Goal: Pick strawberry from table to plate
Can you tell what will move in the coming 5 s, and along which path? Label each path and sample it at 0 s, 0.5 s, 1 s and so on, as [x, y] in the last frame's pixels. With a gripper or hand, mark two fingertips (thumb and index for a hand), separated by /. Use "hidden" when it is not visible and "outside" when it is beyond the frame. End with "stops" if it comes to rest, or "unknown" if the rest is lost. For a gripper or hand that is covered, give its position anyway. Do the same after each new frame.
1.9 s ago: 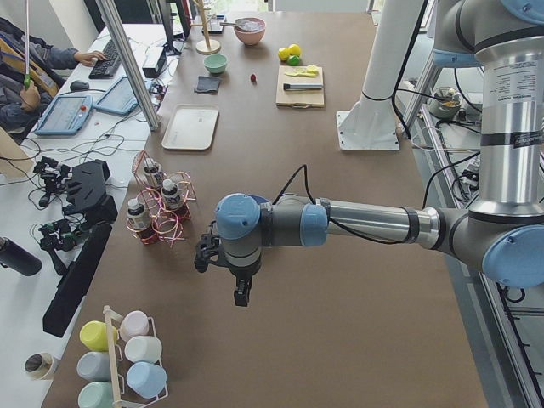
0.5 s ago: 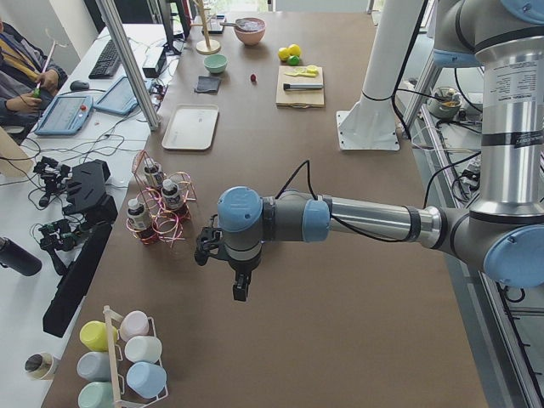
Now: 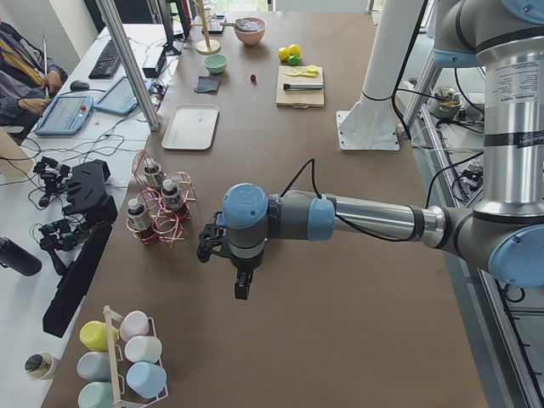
left gripper: [241, 299]/[241, 294] [244, 305]/[245, 299] [247, 309]/[248, 304] [251, 304]/[252, 299] [256, 300]/[257, 294] [256, 293]/[257, 288] [250, 282]/[251, 277] [244, 272]/[245, 267] [238, 263]/[239, 258] [233, 257]/[234, 252] [230, 254]/[231, 249]

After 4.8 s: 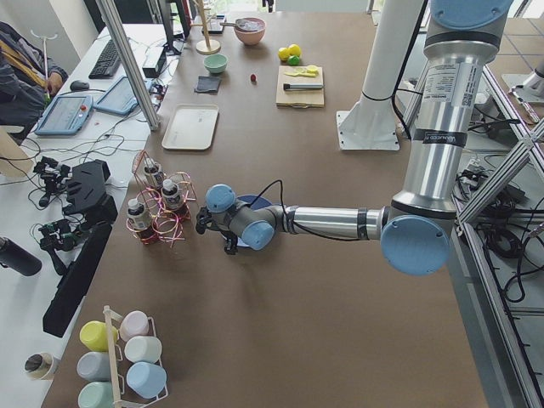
red strawberry: [253, 78] [253, 78] [253, 78] [253, 78] [253, 78] [253, 78] [253, 78] [253, 78] [253, 78] [253, 79] [259, 96]
blue plate: [246, 220] [246, 220] [246, 220] [247, 202] [248, 170] [250, 140] [257, 135] [264, 130] stops
left gripper: [230, 254]/[231, 249] [231, 254]/[232, 249] [231, 253]/[232, 248] [232, 232]/[233, 227] [233, 193]/[234, 189] [236, 158]/[236, 155] [246, 152]/[247, 149] [256, 145]/[257, 142] [257, 144]/[258, 140] [257, 143]/[258, 139] [248, 167]/[249, 162]
right gripper: outside outside outside outside outside [255, 55]/[255, 51] [254, 68]/[254, 64] [253, 81]/[253, 76] [253, 82]/[253, 78] [253, 83]/[253, 79] [259, 99]/[259, 96]

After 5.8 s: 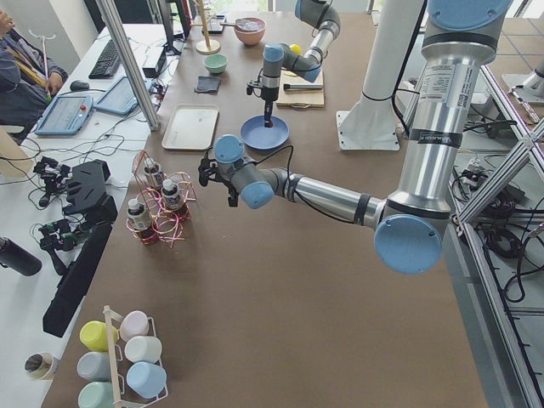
left gripper: [233, 207]/[234, 201] [235, 211]/[236, 206] [235, 216]/[236, 211] [224, 222]/[226, 217] [213, 228]/[216, 223] [202, 255]/[208, 251] [205, 268]/[211, 264] [211, 277]/[217, 273] [222, 286]/[228, 281] [234, 294]/[238, 289] [246, 302]/[249, 297]
right gripper: [268, 127]/[268, 123] [267, 132]/[267, 128] [266, 133]/[266, 129] [257, 95]/[257, 91] [247, 57]/[248, 53] [244, 25]/[244, 21] outside outside outside outside outside
hand on the left: [10, 20]/[5, 14] [6, 24]/[2, 19] [4, 28]/[2, 24] [16, 41]/[18, 40] [29, 54]/[34, 55] [33, 69]/[39, 73] [38, 78]/[44, 83] [42, 85]/[48, 90] [44, 87]/[50, 93] [45, 89]/[51, 94] [47, 91]/[53, 96]
hand on the right: [49, 82]/[48, 90] [49, 82]/[48, 90] [49, 82]/[48, 90] [49, 82]/[48, 90] [49, 82]/[48, 90] [49, 82]/[48, 90] [46, 79]/[47, 87] [43, 75]/[46, 84] [59, 68]/[64, 72] [76, 60]/[83, 58] [94, 52]/[102, 45]

